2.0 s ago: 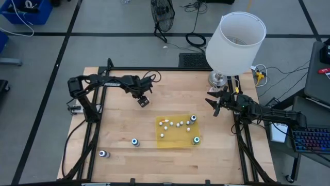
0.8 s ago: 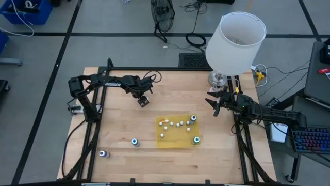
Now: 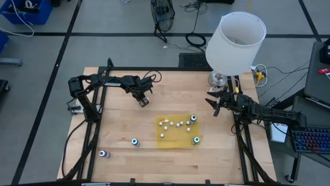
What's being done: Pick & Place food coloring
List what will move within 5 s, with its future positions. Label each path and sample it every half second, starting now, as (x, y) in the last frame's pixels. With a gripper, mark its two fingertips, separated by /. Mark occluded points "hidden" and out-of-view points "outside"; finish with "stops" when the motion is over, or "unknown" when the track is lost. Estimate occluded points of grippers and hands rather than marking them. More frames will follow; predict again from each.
robot's left gripper: (140, 96)/(141, 98) (145, 99)/(146, 101) (166, 114)/(166, 117) (173, 127)/(172, 129) (171, 131)/(171, 134) (173, 128)/(172, 136) (163, 119)/(162, 127) (165, 107)/(165, 115) (148, 92)/(151, 99) (147, 96)/(150, 102) (147, 96)/(150, 102)

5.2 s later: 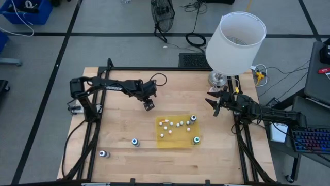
robot's left gripper: (147, 97)/(150, 103) (147, 96)/(150, 102) (147, 95)/(150, 101) (145, 96)/(149, 102) (147, 96)/(150, 102) (147, 96)/(151, 102) (147, 97)/(150, 103) (148, 99)/(149, 102) (149, 100)/(150, 101) (164, 112)/(165, 114) (178, 126)/(177, 128)

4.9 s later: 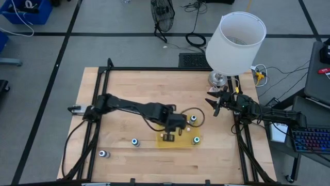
robot's left gripper: (175, 123)/(175, 126) (177, 130)/(177, 132) (176, 132)/(176, 135) (178, 129)/(177, 135) (162, 125)/(161, 132) (135, 124)/(138, 131) (127, 119)/(131, 128) (126, 124)/(130, 132) (131, 129)/(135, 138) (133, 134)/(136, 143) (133, 136)/(135, 145)

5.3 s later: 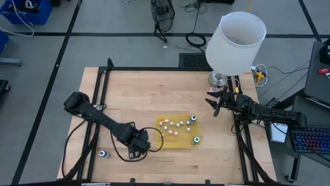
blue food coloring bottle: hidden hidden hidden hidden hidden hidden (153, 139) (166, 129) hidden hidden hidden
robot's left gripper: (133, 137)/(135, 146) (132, 137)/(133, 146) (134, 138)/(135, 147) (136, 139)/(136, 148) (136, 139)/(137, 148) (136, 140)/(137, 145) (150, 135)/(150, 141) (170, 119)/(169, 125) (169, 133)/(167, 138) (167, 137)/(165, 142) (167, 137)/(164, 144)

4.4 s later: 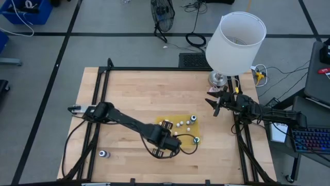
purple food coloring bottle: (105, 154) (105, 154) (105, 154) (105, 154) (105, 154) hidden hidden hidden (127, 141) (149, 127) hidden
robot's left gripper: (167, 136)/(166, 141) (166, 138)/(165, 143) (168, 134)/(165, 145) (139, 126)/(141, 137) (105, 137)/(112, 145) (98, 147)/(106, 153) (101, 153)/(109, 159) (101, 154)/(109, 159) (113, 148)/(117, 151) (149, 122)/(150, 128) (154, 118)/(154, 124)

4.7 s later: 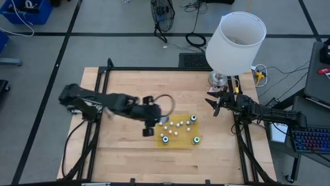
purple food coloring bottle: (163, 118) hidden hidden hidden hidden hidden hidden (161, 132) stops
robot's left gripper: (160, 116)/(160, 122) (155, 122)/(154, 127) (156, 125)/(155, 130) (156, 126)/(156, 131) (157, 127)/(157, 131) (159, 130)/(158, 134) (159, 127)/(158, 136) (155, 118)/(154, 132) (125, 76)/(130, 91) (140, 94)/(138, 108) (130, 90)/(131, 102)

